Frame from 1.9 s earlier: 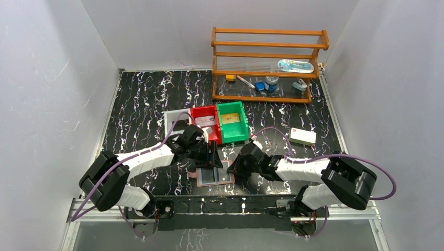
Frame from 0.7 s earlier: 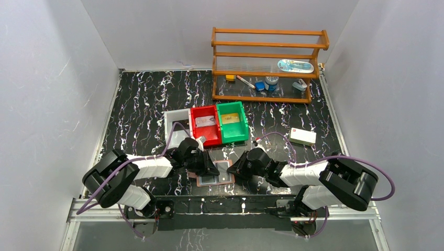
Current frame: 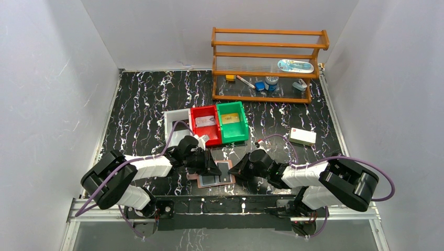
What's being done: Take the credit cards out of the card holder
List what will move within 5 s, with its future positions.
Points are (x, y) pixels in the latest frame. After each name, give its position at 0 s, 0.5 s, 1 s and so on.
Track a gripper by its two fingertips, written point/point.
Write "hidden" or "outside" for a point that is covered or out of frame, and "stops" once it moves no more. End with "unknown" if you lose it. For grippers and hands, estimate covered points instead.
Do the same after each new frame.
black credit card: (223, 172) (222, 172) (221, 172) (221, 171) (219, 171) (217, 171) (216, 170) (216, 167) (210, 162) (203, 160) (201, 157)
robot's left gripper: (220, 173)/(222, 173) (221, 174)/(222, 173) (221, 173)/(222, 173) (218, 173)/(219, 173) (215, 172)/(215, 172) (213, 173)/(215, 173) (214, 172)/(217, 172) (215, 168)/(215, 168) (206, 163)/(207, 163) (201, 162)/(201, 162) (200, 159)/(200, 159)
robot's right gripper: (230, 171)/(230, 172) (229, 171)/(230, 172) (229, 171)/(230, 172) (228, 171)/(229, 172) (229, 168)/(231, 169) (219, 168)/(224, 170) (218, 169)/(222, 170) (224, 168)/(227, 169) (220, 165)/(223, 166) (217, 168)/(221, 169) (214, 158)/(224, 160)

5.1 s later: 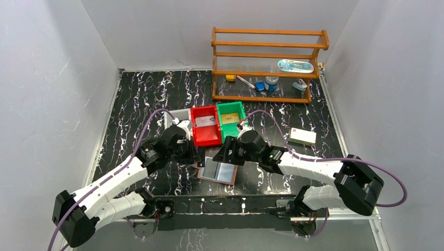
black credit card: (201, 157) (200, 149) (208, 152) (210, 152) (212, 152) (213, 152) (213, 153) (209, 150) (199, 146) (183, 136) hidden
robot's left gripper: (200, 159)/(200, 159) (199, 151)/(200, 151) (207, 154)/(207, 154) (212, 154)/(213, 154) (212, 155)/(214, 154) (213, 152)/(213, 152) (213, 154)/(213, 154) (210, 150)/(210, 150) (196, 147)/(197, 147) (180, 135)/(181, 135) (174, 129)/(174, 130)
robot's right gripper: (213, 158)/(224, 160) (215, 159)/(223, 161) (216, 154)/(221, 156) (217, 151)/(218, 151) (217, 151)/(217, 151) (216, 151)/(216, 151) (217, 153)/(217, 153) (220, 154)/(224, 155) (223, 152)/(230, 156) (227, 152)/(234, 157) (229, 153)/(236, 158)

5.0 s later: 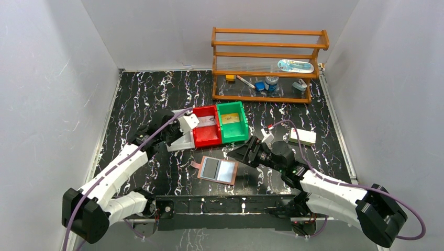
robot's left gripper: (173, 131)/(174, 131) (176, 125)/(176, 126) (177, 121)/(178, 121) (178, 122)/(179, 123) (178, 122)/(179, 124) (179, 121)/(182, 127) (179, 120)/(184, 128) (176, 108)/(186, 119) (171, 113)/(191, 120) (191, 143)/(203, 145) (201, 157)/(210, 157)
robot's right gripper: (228, 153)/(236, 157) (230, 152)/(237, 157) (233, 151)/(240, 156) (235, 152)/(242, 158) (238, 153)/(245, 159) (239, 152)/(246, 159) (239, 153)/(246, 160) (237, 155)/(245, 162) (231, 158)/(240, 165) (219, 160)/(227, 166) (216, 165)/(221, 168)

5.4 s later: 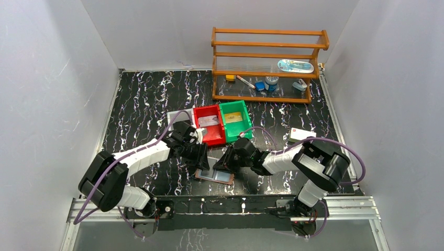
black credit card: (207, 168) (207, 168) (209, 168) (210, 168) (215, 172) stops
robot's left gripper: (203, 168)/(209, 169) (203, 169)/(209, 170) (208, 174)/(214, 175) (200, 170)/(210, 171) (205, 179)/(211, 180) (206, 171)/(214, 172) (210, 172)/(215, 172) (209, 174)/(213, 174) stops
robot's right gripper: (214, 166)/(216, 168) (215, 167)/(217, 169) (221, 167)/(223, 169) (226, 165)/(229, 167) (225, 162)/(229, 164) (220, 161)/(223, 163) (218, 167)/(221, 168) (218, 170)/(220, 171) (219, 170)/(221, 171) (221, 173)/(221, 173) (222, 173)/(222, 173)

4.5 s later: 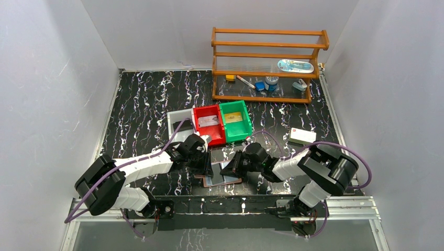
black credit card: (217, 174) (218, 174) (220, 174) (222, 173) (222, 173) (221, 173) (220, 173) (224, 171) (228, 167) (227, 165) (223, 162)
robot's left gripper: (209, 174)/(212, 174) (209, 174)/(212, 174) (209, 174)/(212, 174) (215, 164)/(223, 165) (214, 176)/(218, 177) (214, 176)/(217, 177) (214, 177)/(216, 177) (211, 176)/(214, 177) (206, 173)/(212, 174) (200, 157)/(210, 155) (209, 161)/(214, 158)
robot's right gripper: (221, 172)/(221, 172) (222, 173)/(222, 173) (226, 171)/(226, 171) (228, 172)/(228, 172) (227, 172)/(227, 173) (225, 172)/(225, 173) (224, 172)/(224, 172) (227, 170)/(227, 170) (233, 164)/(233, 164) (230, 163)/(230, 163) (225, 159)/(225, 159)

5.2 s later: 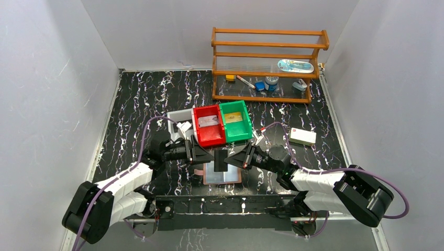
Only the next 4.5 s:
black credit card: (221, 160) (219, 159) (219, 159) (219, 159) (218, 154) (200, 145) (182, 141) hidden hidden hidden
robot's left gripper: (210, 160)/(214, 157) (214, 160)/(215, 159) (216, 160)/(217, 159) (219, 161)/(219, 161) (217, 154)/(217, 154) (198, 145)/(199, 145) (187, 134)/(188, 135) (178, 129)/(179, 129) (180, 121)/(181, 122) (181, 123)/(181, 124)
robot's right gripper: (224, 159)/(224, 159) (222, 159)/(222, 159) (222, 160)/(222, 160) (223, 159)/(223, 159) (225, 157)/(227, 159) (233, 155)/(236, 158) (236, 154)/(241, 158) (238, 153)/(243, 159) stops

